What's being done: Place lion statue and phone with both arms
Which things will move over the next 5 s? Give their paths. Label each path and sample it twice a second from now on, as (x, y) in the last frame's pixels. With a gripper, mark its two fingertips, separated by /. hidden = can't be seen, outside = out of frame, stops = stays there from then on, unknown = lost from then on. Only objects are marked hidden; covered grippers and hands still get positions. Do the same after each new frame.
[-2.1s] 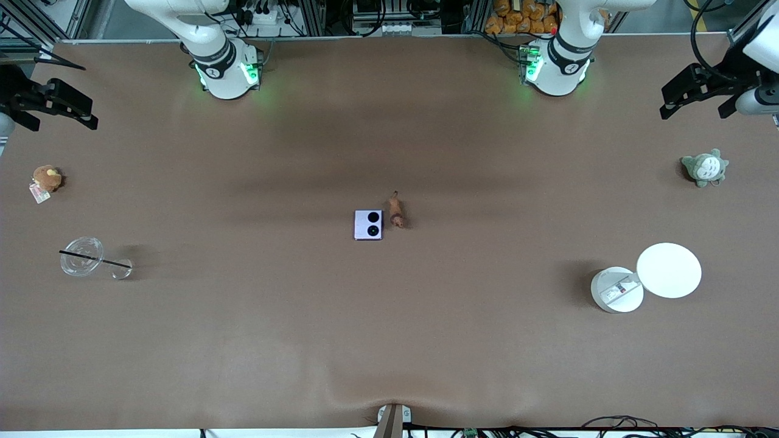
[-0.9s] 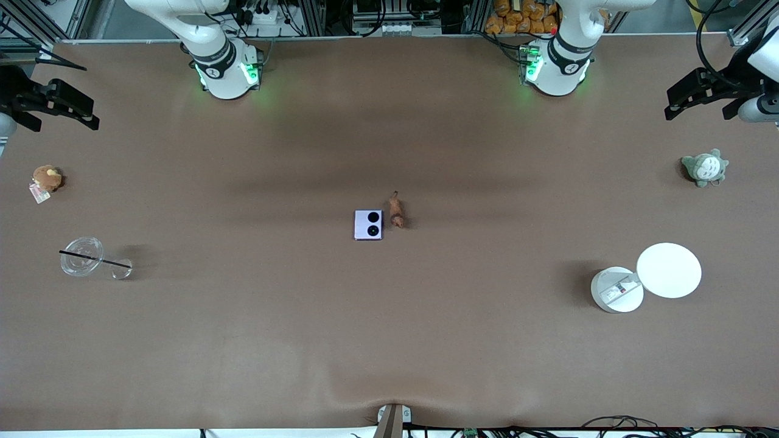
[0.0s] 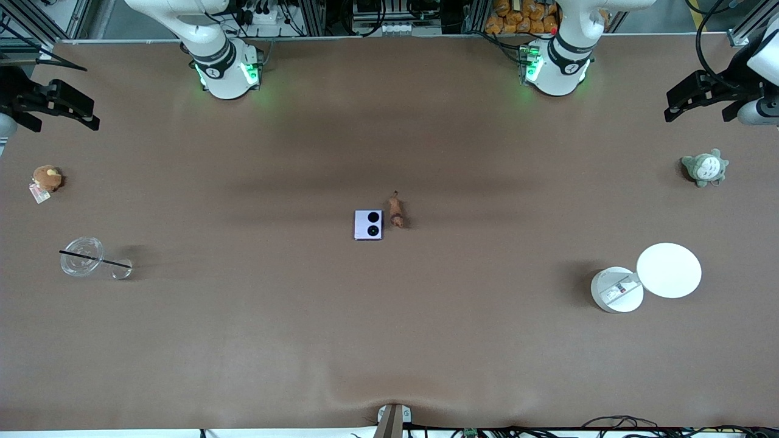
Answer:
robot's left gripper: (668, 119)/(722, 117) (669, 121)/(722, 119) (625, 130)/(677, 132) (477, 165)/(522, 164) (400, 204)/(439, 201) (380, 220)/(414, 215) (385, 220)/(412, 216) (384, 221)/(407, 217) (390, 223)/(402, 221) (433, 254)/(446, 253) (485, 278)/(499, 279)
robot's right gripper: (44, 128)/(98, 126) (44, 128)/(98, 126) (44, 128)/(98, 126) (45, 128)/(99, 126) (45, 128)/(99, 126) (45, 128)/(99, 126) (46, 128)/(100, 126) (60, 135)/(113, 132) (84, 154)/(133, 149) (150, 159)/(193, 151) (260, 200)/(299, 196)

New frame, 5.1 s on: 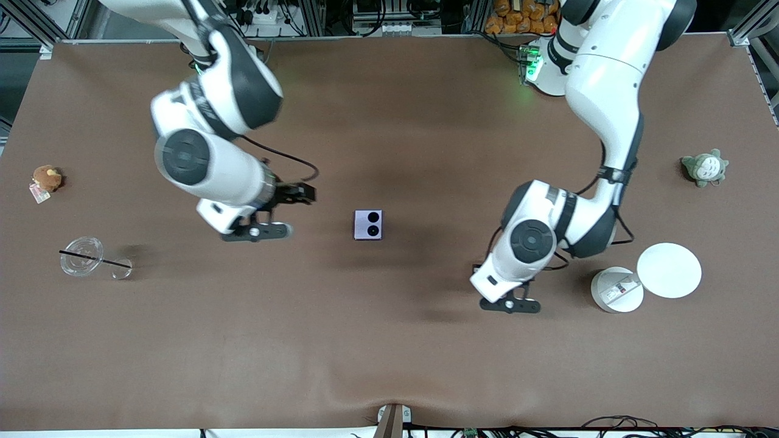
lilac folded phone: (368, 224) (368, 224) (368, 224) hidden hidden hidden hidden (334, 244) (262, 264) (202, 266) (190, 264)
robot's left gripper: (489, 280)/(503, 281) (520, 289)/(534, 291) (540, 292)/(554, 296) (551, 291)/(565, 295) (562, 290)/(576, 293) (569, 290)/(582, 293) (565, 290)/(589, 295) (569, 295)/(608, 303) (590, 262)/(635, 271) (611, 237)/(661, 245) (628, 220)/(683, 228)
robot's right gripper: (267, 202)/(306, 198) (317, 222)/(351, 218) (334, 230)/(366, 228) (345, 223)/(376, 221) (350, 221)/(380, 219) (351, 221)/(381, 219) (350, 224)/(376, 222) (317, 237)/(345, 238) (242, 259)/(271, 262) (183, 262)/(212, 263) (164, 262)/(192, 260)

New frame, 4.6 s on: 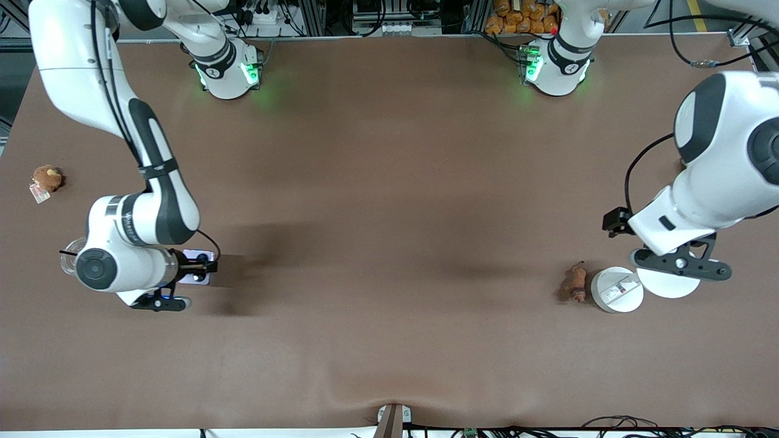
robot's left gripper: (613, 235)/(664, 243) (629, 218)/(684, 225) (645, 193)/(703, 199) (662, 185)/(719, 190) (671, 185)/(726, 187) (655, 183)/(708, 181) (660, 167)/(714, 164) (649, 138)/(702, 134) (643, 121)/(695, 118) (641, 121)/(692, 116) (639, 115)/(690, 111)
robot's right gripper: (180, 262)/(209, 263) (164, 262)/(191, 260) (171, 259)/(197, 258) (163, 259)/(194, 257) (152, 261)/(185, 259) (148, 259)/(181, 257) (146, 258)/(180, 256) (144, 263)/(179, 260) (124, 266)/(163, 259) (78, 225)/(127, 216) (43, 142)/(98, 137)

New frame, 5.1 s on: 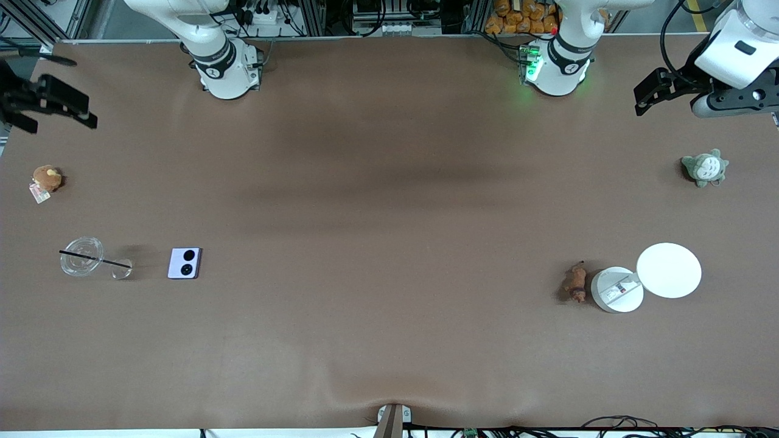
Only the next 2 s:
robot's right gripper: (42, 129)/(97, 125) (43, 106)/(96, 104) (47, 113)/(100, 111) stops

